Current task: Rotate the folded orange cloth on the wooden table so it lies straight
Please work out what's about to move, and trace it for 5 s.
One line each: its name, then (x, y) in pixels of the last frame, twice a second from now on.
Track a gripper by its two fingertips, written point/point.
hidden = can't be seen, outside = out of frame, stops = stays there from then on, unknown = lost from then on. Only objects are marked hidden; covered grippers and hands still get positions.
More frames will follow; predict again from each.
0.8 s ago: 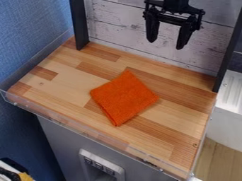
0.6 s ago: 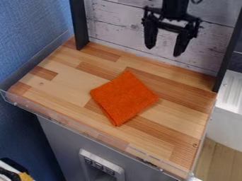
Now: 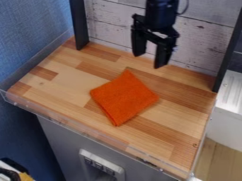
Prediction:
folded orange cloth: (124, 97) (124, 97) (124, 97) (124, 97) (124, 97) (124, 97) (124, 97) (125, 100) (127, 104) (129, 109) (130, 111)
black robot gripper: (138, 55)/(159, 67) (131, 59)/(143, 68) (127, 66)/(132, 73) (129, 78)/(130, 83) (130, 84)/(131, 88) (131, 88)/(133, 91) (133, 92)/(134, 95) (133, 96)/(135, 99) (133, 100)/(135, 102) (132, 104)/(135, 105) (132, 106)/(135, 107)

